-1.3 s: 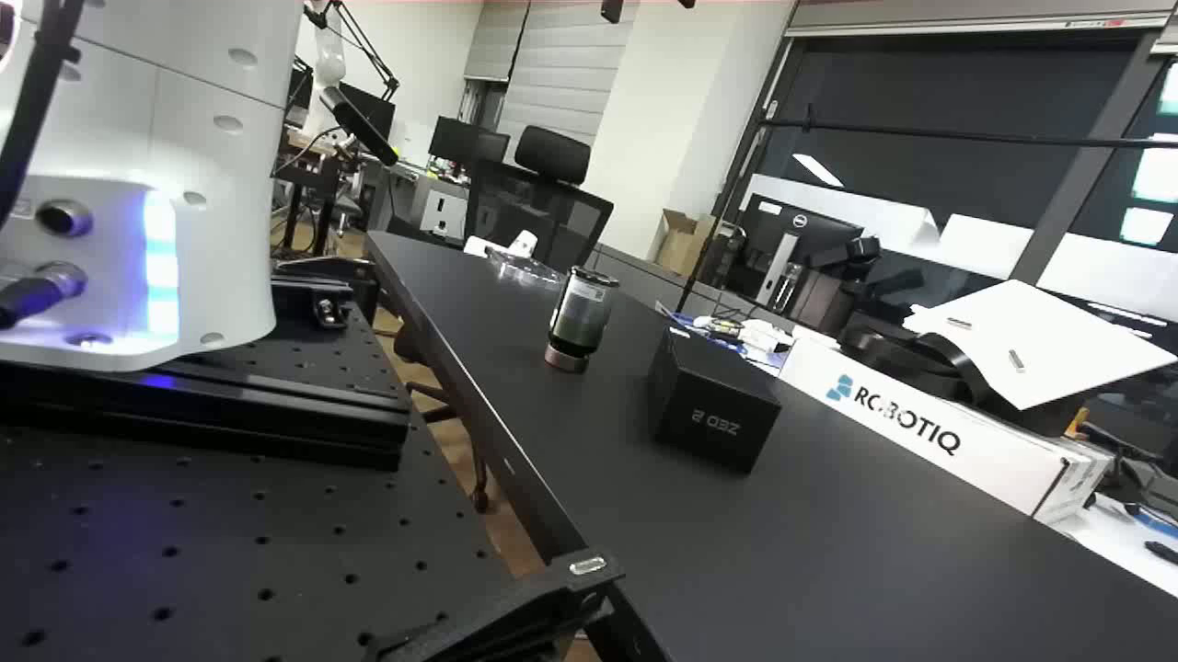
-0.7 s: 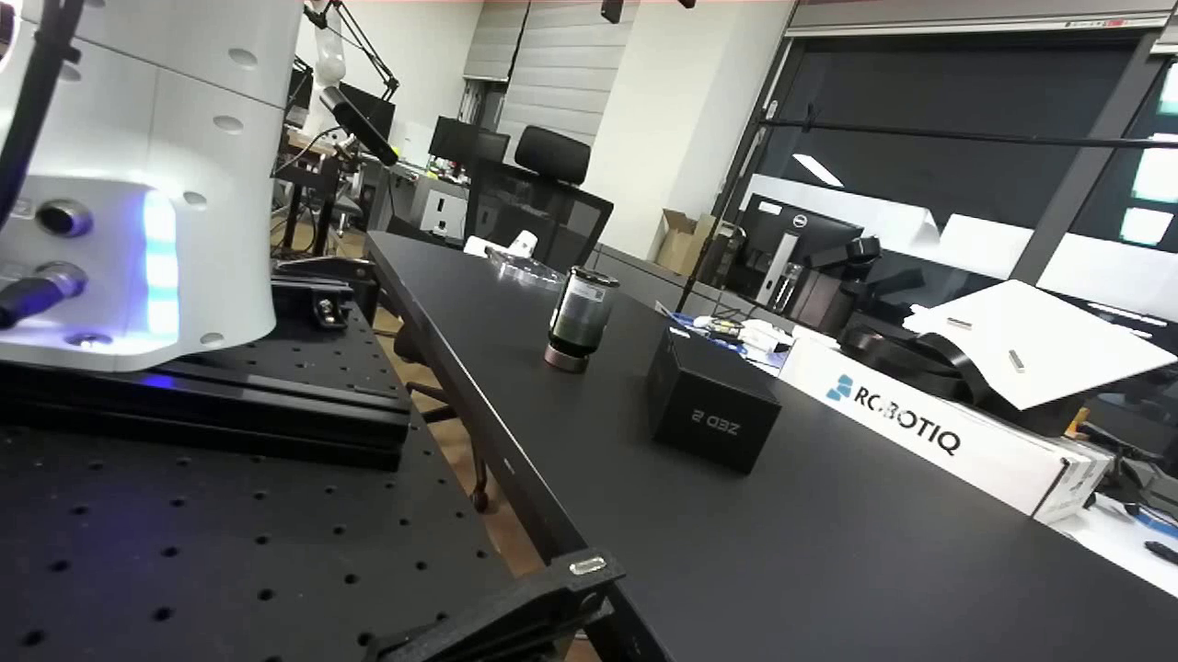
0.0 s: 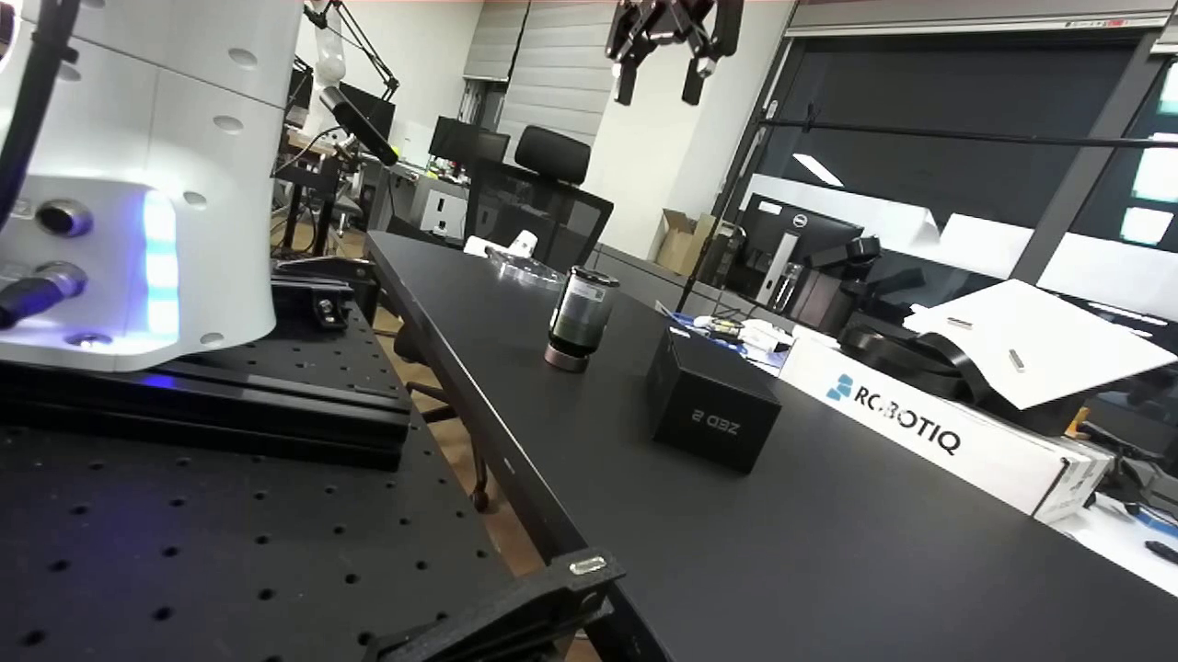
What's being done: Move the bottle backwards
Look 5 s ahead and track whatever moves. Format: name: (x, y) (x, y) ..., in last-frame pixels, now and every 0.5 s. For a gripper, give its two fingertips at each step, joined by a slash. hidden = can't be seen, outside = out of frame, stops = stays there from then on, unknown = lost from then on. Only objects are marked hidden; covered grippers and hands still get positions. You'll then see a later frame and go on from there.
dark metallic bottle: (580, 320) (580, 320) (580, 320) (580, 320) (582, 322) (583, 324) (583, 325) (583, 326) (585, 326) (594, 322) (616, 293)
gripper: (689, 103)/(627, 104) (667, 196)/(616, 184) (636, 245)/(596, 228) (613, 269)/(583, 257) (603, 286)/(577, 274) (591, 293)/(568, 281) (589, 287)/(569, 272) (599, 291)/(578, 275) (604, 297)/(580, 282) (606, 302)/(587, 289) (631, 274)/(609, 263)

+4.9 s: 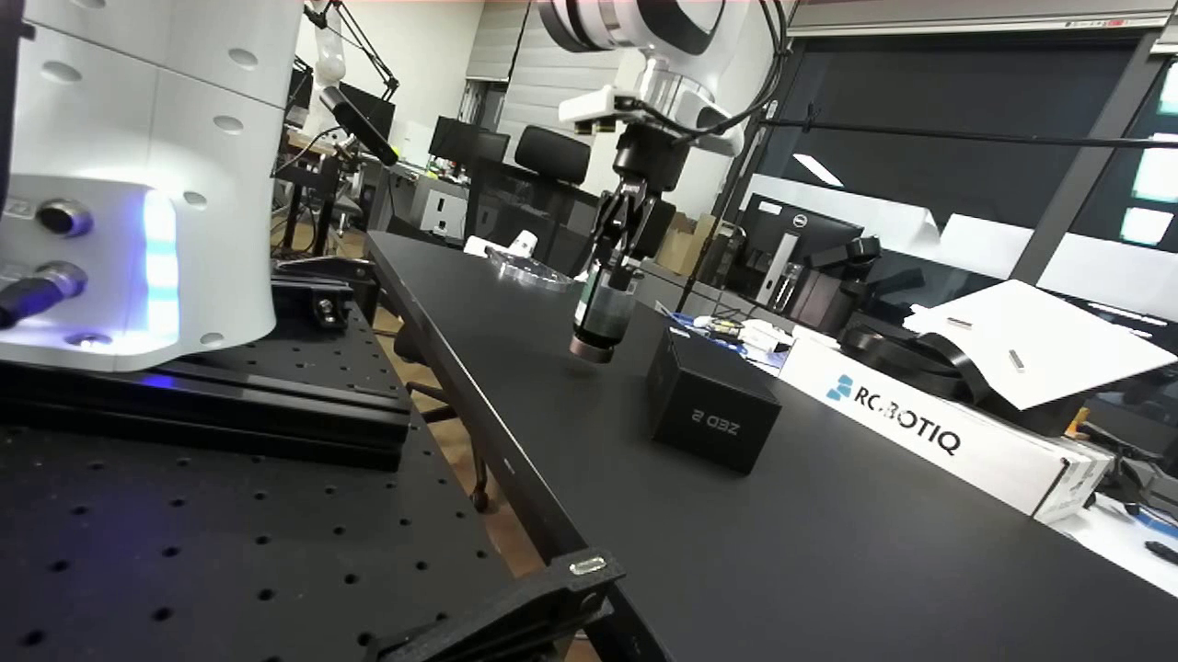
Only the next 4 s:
dark metallic bottle: (606, 309) (639, 255) (688, 235) (758, 250) (802, 294) (799, 343) (783, 362) (773, 370) (773, 370)
gripper: (619, 288)/(599, 276) (655, 226)/(630, 220) (703, 199)/(671, 196) (782, 221)/(746, 218) (834, 271)/(797, 265) (811, 331)/(779, 319) (799, 343)/(769, 330) (802, 337)/(767, 320) (850, 216)/(801, 207)

